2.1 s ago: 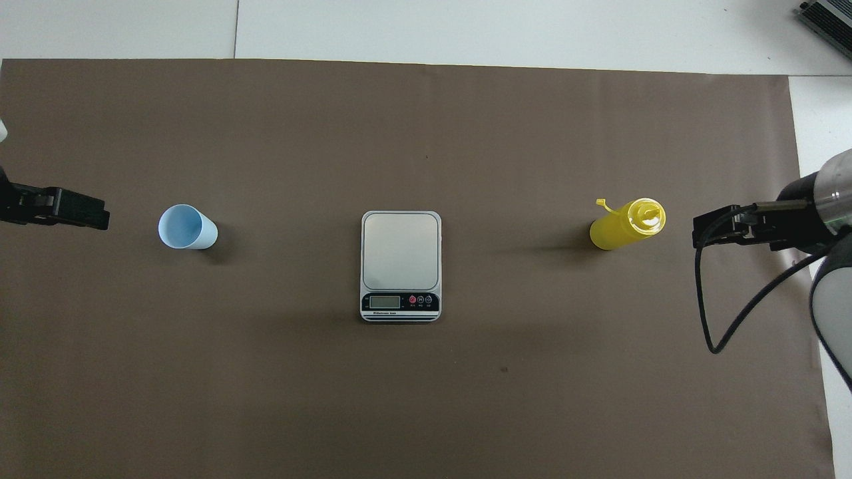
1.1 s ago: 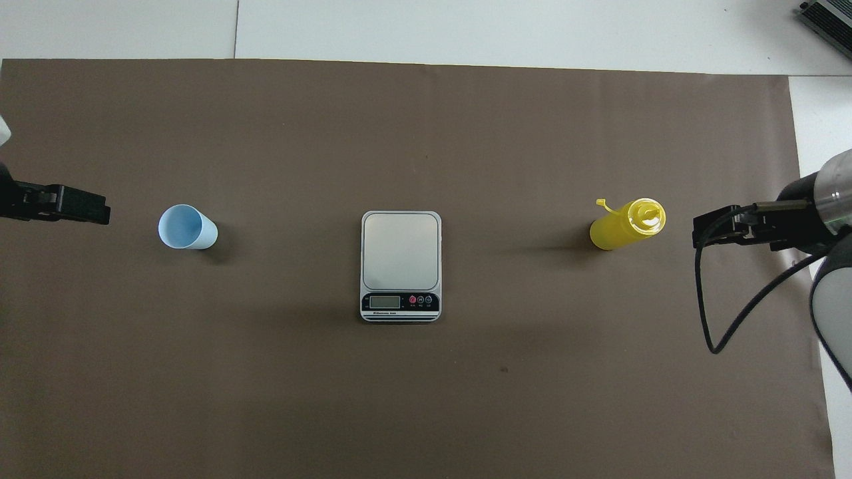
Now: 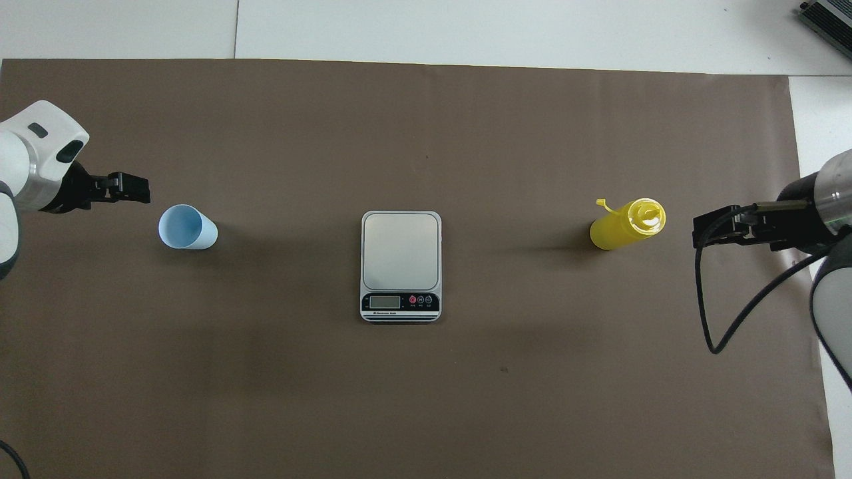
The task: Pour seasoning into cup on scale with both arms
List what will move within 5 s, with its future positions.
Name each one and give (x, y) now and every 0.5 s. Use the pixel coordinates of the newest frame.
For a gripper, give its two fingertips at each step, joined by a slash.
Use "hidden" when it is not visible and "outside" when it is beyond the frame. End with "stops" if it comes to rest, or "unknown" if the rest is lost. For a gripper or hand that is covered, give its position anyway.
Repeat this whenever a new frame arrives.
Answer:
light blue cup: (188, 228) (188, 228) (187, 227) (183, 221) (189, 194) (259, 189) (372, 224) (389, 226) (397, 228) stops
robot's left gripper: (145, 204)/(92, 214) (173, 218)/(125, 231) (184, 228)/(147, 238) (167, 228)/(165, 228) (166, 198)/(164, 198) (272, 199)/(270, 199) (358, 231)/(356, 232) (375, 233)/(373, 234) (382, 236)/(380, 236) (380, 236)/(378, 237) (392, 229)/(360, 242)

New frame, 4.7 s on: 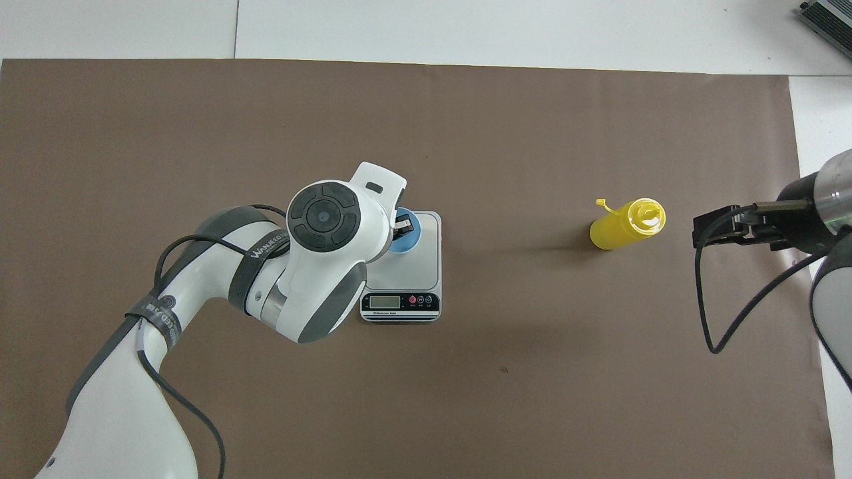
robot's left gripper: (385, 235)/(373, 240) (371, 210)/(323, 229) (278, 197)/(222, 207) (201, 202)/(140, 200) (151, 208)/(85, 204) (114, 206)/(40, 197) (117, 209)/(44, 204) (103, 210)/(29, 206) stops
robot's right gripper: (771, 241)/(699, 239) (771, 241)/(699, 239) (771, 241)/(699, 239) (771, 241)/(699, 239) (792, 246)/(723, 230) (746, 219)/(716, 162) (707, 189)/(702, 132) (706, 191)/(704, 136) (678, 198)/(680, 145) (667, 215)/(673, 165) (647, 230)/(653, 182)

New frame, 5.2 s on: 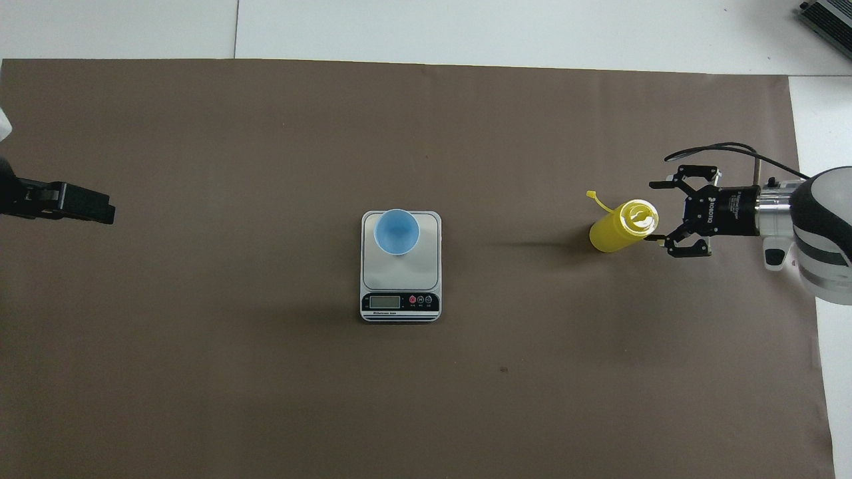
robot's right gripper: (645, 242)/(651, 196) (639, 252)/(642, 206) (642, 254)/(642, 206) (641, 251)/(641, 202) (636, 260)/(634, 211) (629, 255)/(631, 206) (623, 251)/(626, 203) (616, 250)/(619, 202) (611, 241)/(613, 209) (610, 241)/(612, 210) (616, 234)/(613, 207)

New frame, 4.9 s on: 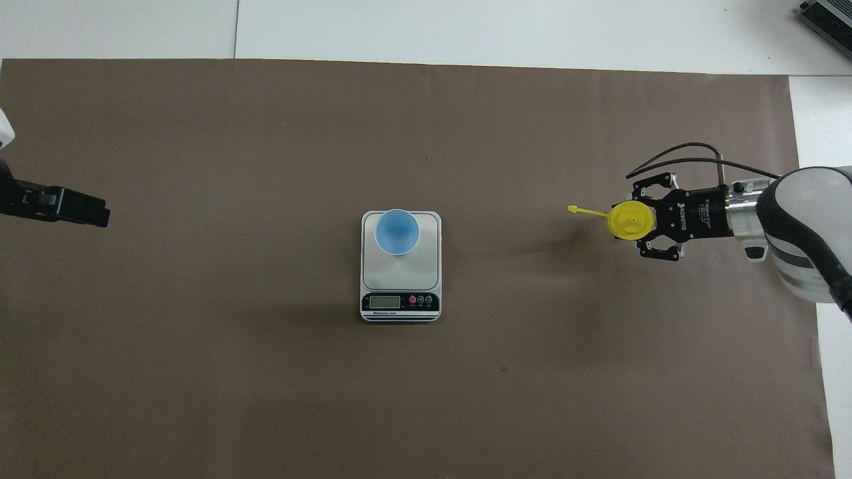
yellow squeeze bottle: (631, 221) (623, 214) (611, 199) (601, 186) (555, 177) (489, 183) (495, 178) (487, 184) stops
robot's right gripper: (616, 234)/(612, 207) (615, 226)/(609, 199) (607, 218)/(603, 191) (607, 201)/(606, 173) (561, 190)/(558, 161) (504, 191)/(495, 163) (483, 201)/(471, 176) stops

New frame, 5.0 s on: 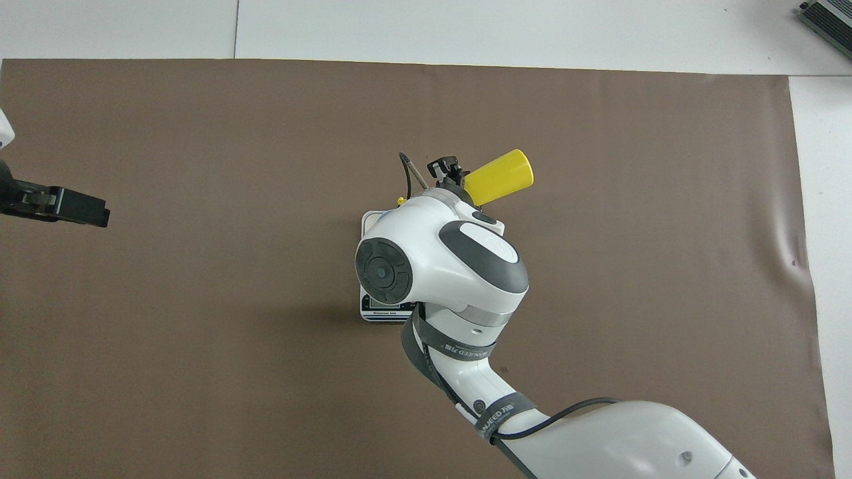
yellow squeeze bottle: (485, 184) (485, 181) (516, 160) (518, 160) (541, 150) (607, 146) (666, 171) (678, 195) (671, 210) (670, 212) (665, 215)
robot's right gripper: (479, 199)/(466, 174) (480, 194)/(468, 168) (502, 177)/(494, 148) (523, 176)/(521, 144) (554, 168)/(557, 135) (595, 165)/(598, 132) (650, 194)/(652, 161) (659, 212)/(663, 181) (655, 224)/(658, 196) stops

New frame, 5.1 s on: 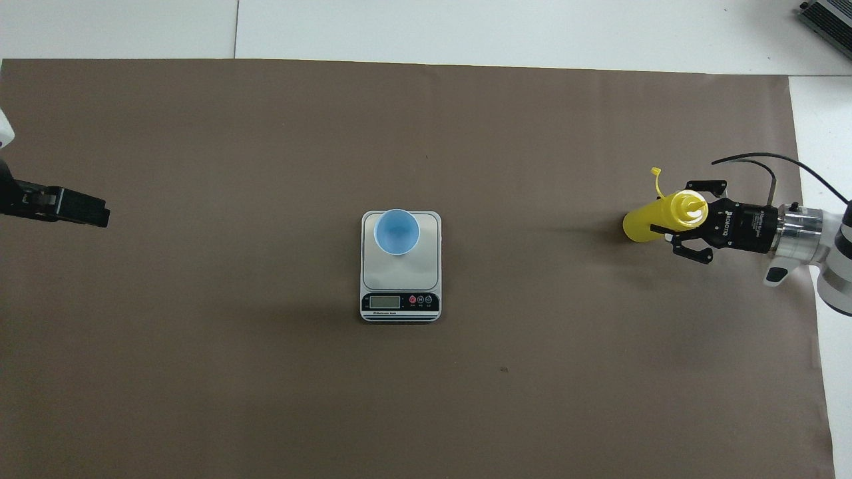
robot's right gripper: (649, 226)/(654, 200) (646, 226)/(654, 190) (661, 238)/(669, 190) (697, 241)/(704, 189) (703, 243)/(695, 189) (683, 241)/(649, 196) (704, 223)/(655, 188) (703, 217)/(641, 196) (698, 224)/(631, 206) (716, 221)/(646, 208) (733, 227)/(659, 216)

